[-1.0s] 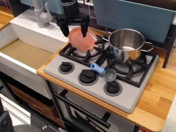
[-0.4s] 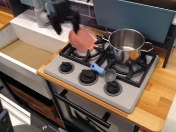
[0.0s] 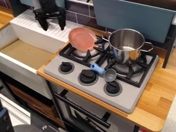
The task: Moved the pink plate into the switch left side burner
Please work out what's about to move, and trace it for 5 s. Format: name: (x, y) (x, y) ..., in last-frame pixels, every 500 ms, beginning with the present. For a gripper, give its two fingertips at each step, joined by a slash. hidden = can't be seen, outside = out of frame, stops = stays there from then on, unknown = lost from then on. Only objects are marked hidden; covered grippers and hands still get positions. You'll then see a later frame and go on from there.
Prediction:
pink plate: (83, 39) (83, 39) (83, 39) (83, 39) (83, 39) (83, 38) (79, 34) (69, 33) (68, 39) (71, 48) (74, 52)
black robot gripper: (46, 31)/(62, 30) (56, 33)/(73, 33) (59, 38)/(75, 39) (64, 42)/(78, 42) (69, 45)/(74, 44) (68, 42)/(71, 41) (64, 34)/(67, 34) (54, 31)/(57, 30) (52, 36)/(55, 36) (54, 49)/(57, 48) (57, 58)/(61, 57)

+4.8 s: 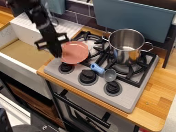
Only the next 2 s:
black robot gripper: (57, 58)/(60, 57) (58, 59)/(62, 57) (61, 53)/(68, 52) (63, 46)/(77, 46) (65, 39)/(85, 39)

